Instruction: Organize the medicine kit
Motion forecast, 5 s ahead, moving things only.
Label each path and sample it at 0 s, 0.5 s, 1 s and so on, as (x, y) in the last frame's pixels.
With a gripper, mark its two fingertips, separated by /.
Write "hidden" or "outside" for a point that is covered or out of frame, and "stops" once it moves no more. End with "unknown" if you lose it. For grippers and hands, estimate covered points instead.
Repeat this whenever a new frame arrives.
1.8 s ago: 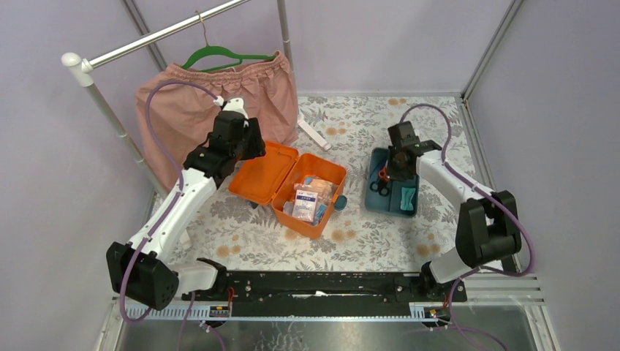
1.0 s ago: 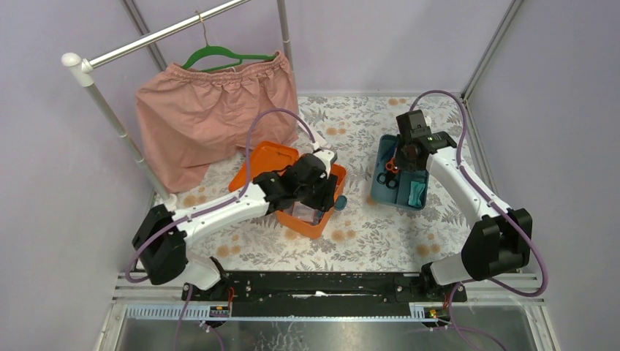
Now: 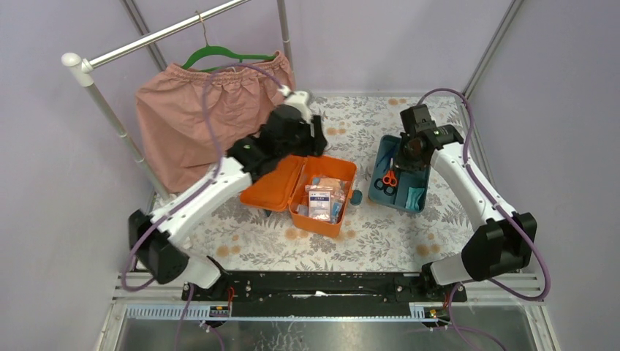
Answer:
teal tray with scissors: (400, 175) (355, 177) (329, 183) (321, 188) (320, 189) (322, 191) stops
robot's left gripper: (310, 141)/(329, 143) (256, 144)/(286, 143) (237, 146)/(269, 141) (235, 147)/(266, 141) (237, 149)/(269, 145) (237, 150)/(269, 146) (238, 150)/(270, 146) (238, 150)/(270, 146) (239, 150)/(271, 146) (240, 153)/(271, 149) (242, 166)/(268, 157)
robot's right gripper: (400, 169)/(400, 169) (354, 165)/(354, 165) (324, 178)/(324, 178) (322, 181)/(322, 181) (322, 184)/(322, 184) (326, 185)/(326, 185) (327, 181)/(327, 181) (330, 184)/(330, 184) (324, 182)/(337, 185) (330, 160)/(347, 165) (358, 161)/(380, 167)

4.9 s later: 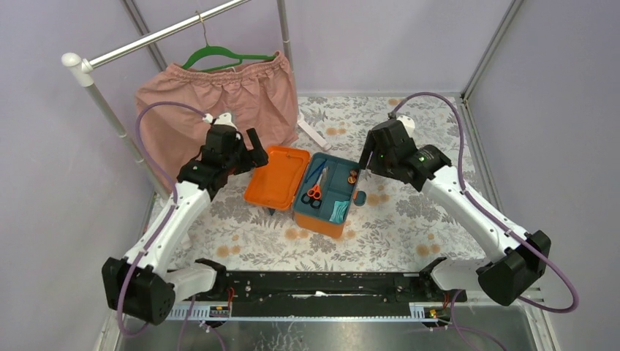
orange medicine box with hinged lid: (302, 189) (302, 189) (302, 189) (303, 189) (309, 187) (314, 184) (319, 180) (327, 184) (334, 187) (337, 190) (338, 192)
robot's left gripper: (241, 163)/(268, 155) (246, 173)/(270, 164) (247, 176)/(271, 167) (257, 178)/(279, 169) (264, 169)/(285, 160) (266, 158)/(285, 150) (293, 135)/(311, 133) (335, 158)/(352, 158) (333, 157)/(352, 156) (331, 156)/(350, 156) (331, 161)/(350, 163)
robot's right gripper: (360, 161)/(380, 167) (354, 167)/(376, 172) (347, 177)/(369, 181) (343, 182)/(365, 186) (345, 186)/(365, 189) (348, 186)/(366, 190) (349, 186)/(366, 190) (346, 183)/(363, 187) (352, 179)/(371, 184) (365, 175)/(387, 181) (370, 174)/(393, 180)

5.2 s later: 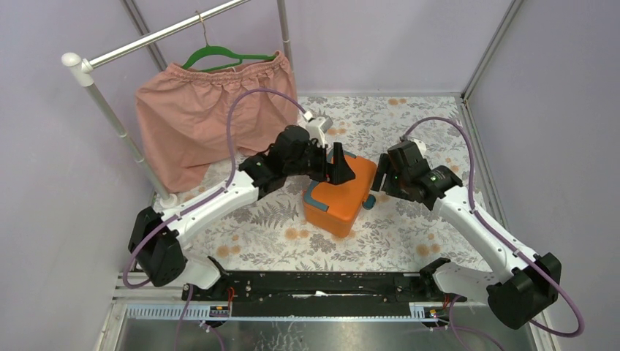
robot's left gripper: (336, 170)/(357, 176) (345, 183)/(368, 193) (349, 183)/(371, 193) (352, 185)/(373, 195) (352, 185)/(374, 195) (352, 184)/(374, 194) (353, 184)/(374, 194) (354, 184)/(375, 193) (357, 184)/(378, 193) stops
robot's right gripper: (373, 184)/(395, 191) (385, 209)/(404, 219) (375, 213)/(390, 226) (373, 206)/(385, 220) (371, 202)/(382, 216) (370, 197)/(380, 210) stops

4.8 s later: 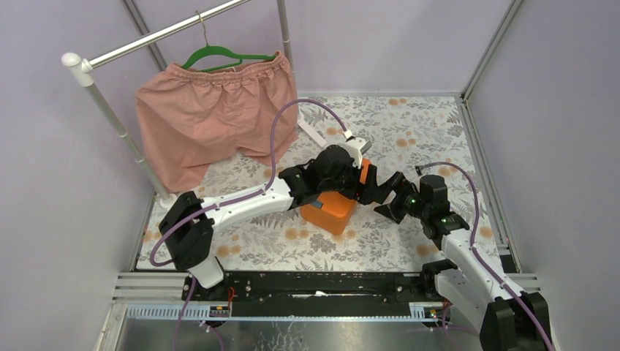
robot's left gripper: (363, 186)/(383, 196) (345, 159)/(368, 165) (276, 156)/(301, 153) (278, 177)/(302, 180) (283, 179)/(306, 184) (284, 180)/(308, 185) (265, 165)/(291, 165) (239, 146)/(269, 141) (212, 148)/(243, 138) (205, 150)/(235, 137) (204, 151)/(234, 138)
robot's right gripper: (364, 194)/(375, 207) (375, 191)/(388, 206) (374, 199)/(396, 215) (364, 201)/(388, 213) (363, 207)/(387, 219) (369, 206)/(394, 216) (382, 184)/(408, 194) (392, 153)/(420, 162) (400, 139)/(429, 145) (425, 148)/(454, 161) (417, 147)/(446, 159)

